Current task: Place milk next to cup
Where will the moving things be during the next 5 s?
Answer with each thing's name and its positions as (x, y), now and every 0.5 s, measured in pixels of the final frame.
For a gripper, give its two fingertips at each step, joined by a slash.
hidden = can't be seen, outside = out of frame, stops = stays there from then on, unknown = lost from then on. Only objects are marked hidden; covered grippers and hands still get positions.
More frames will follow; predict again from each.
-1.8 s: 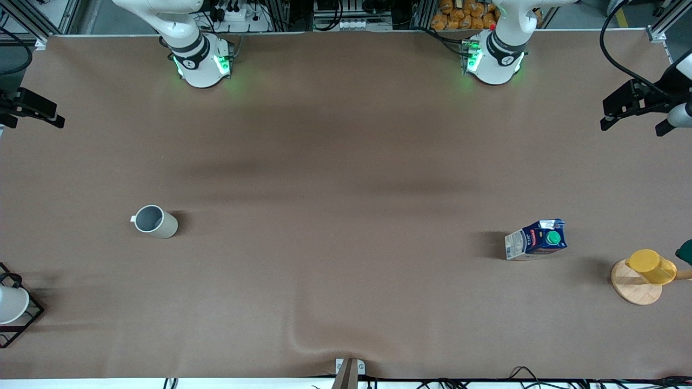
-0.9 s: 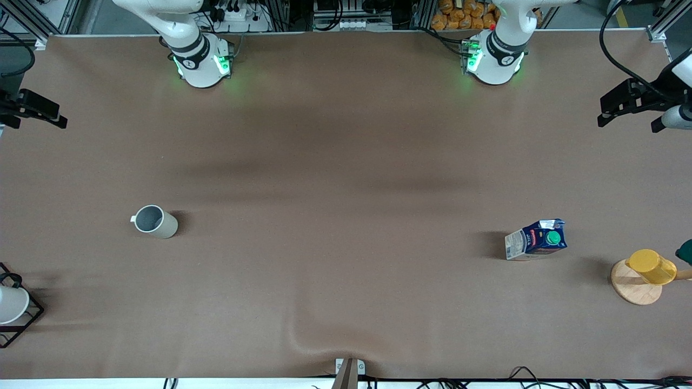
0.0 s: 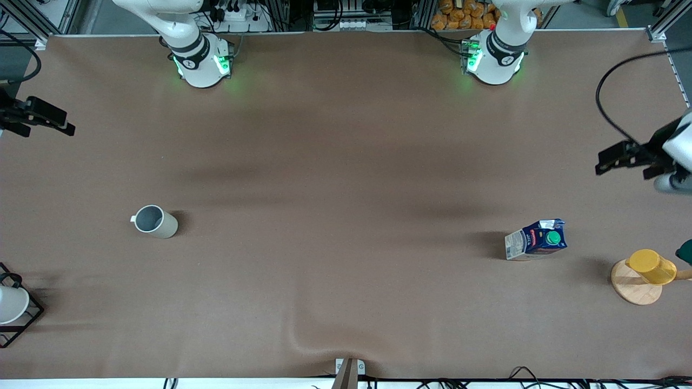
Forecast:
grey cup: (155, 221) (155, 221) (155, 221) (155, 221) (155, 221) (155, 221) (181, 223) (250, 225) (318, 228) (340, 232) (350, 232)
blue and white milk carton: (536, 239) (536, 239) (536, 239) (536, 239) (536, 239) (547, 238) (559, 234) (570, 226) (581, 218) (584, 217) (577, 211)
robot's left gripper: (599, 172)/(643, 175) (582, 214)/(622, 217) (556, 232)/(593, 234) (542, 229)/(577, 231) (531, 237)/(564, 238) (540, 240)/(556, 241) (568, 230)/(583, 230) (582, 222)/(597, 221) (586, 216)/(600, 215) (591, 214)/(606, 213) (584, 210)/(600, 208)
robot's right gripper: (32, 134)/(73, 132) (55, 156)/(93, 155) (67, 165)/(104, 163) (124, 216)/(156, 213) (148, 225)/(178, 221) (150, 218)/(178, 215) (158, 221)/(170, 220) (197, 229)/(198, 229) (326, 211)/(327, 210) (346, 218)/(347, 217) (349, 226)/(357, 211)

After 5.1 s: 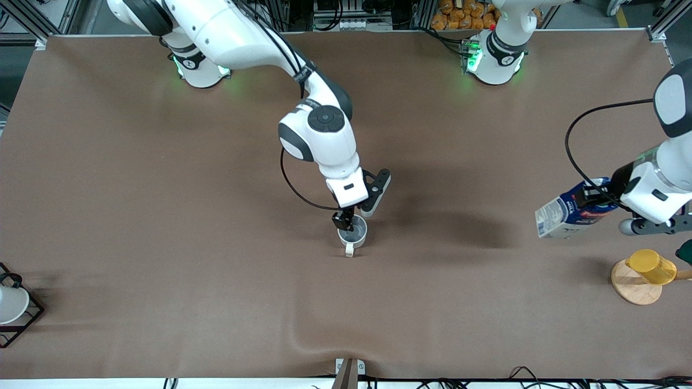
blue and white milk carton: (575, 210) (514, 190) (453, 171) (414, 162) (389, 159) (370, 164) (354, 172) (352, 184) (350, 192) stops
robot's left gripper: (580, 206)/(595, 204) (503, 181)/(518, 178) (444, 162)/(459, 159) (416, 159)/(430, 157) (383, 151)/(397, 149) (351, 148)/(364, 146) (347, 165)/(359, 163) (350, 179)/(362, 177) (349, 184)/(361, 182) (346, 189)/(358, 187) (337, 191)/(363, 187)
robot's right gripper: (350, 229)/(360, 210) (255, 239)/(284, 213) (130, 252)/(172, 234) (95, 243)/(136, 231) (93, 242)/(133, 231) (93, 242)/(133, 230) (91, 240)/(131, 229) (90, 234)/(130, 223) (72, 206)/(111, 198) (74, 181)/(113, 171) (94, 182)/(133, 170)

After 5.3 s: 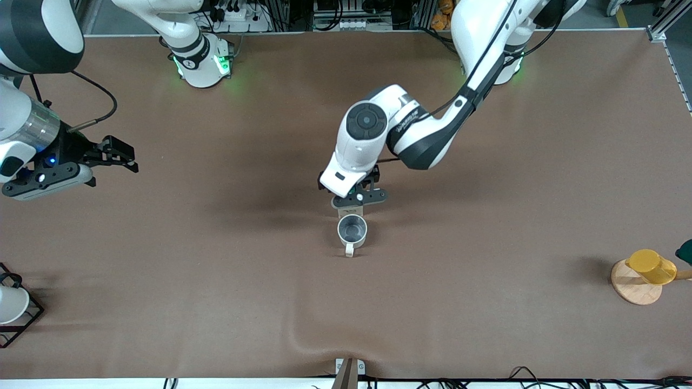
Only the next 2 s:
robot's left gripper: (330, 190)/(362, 185) (347, 178)/(382, 172) (442, 171)/(483, 162) (510, 142)/(557, 139) (585, 126)/(634, 129)
robot's right gripper: (96, 182)/(135, 169) (89, 163)/(130, 155) (73, 148)/(114, 144) (60, 139)/(101, 135) (33, 132)/(77, 127)

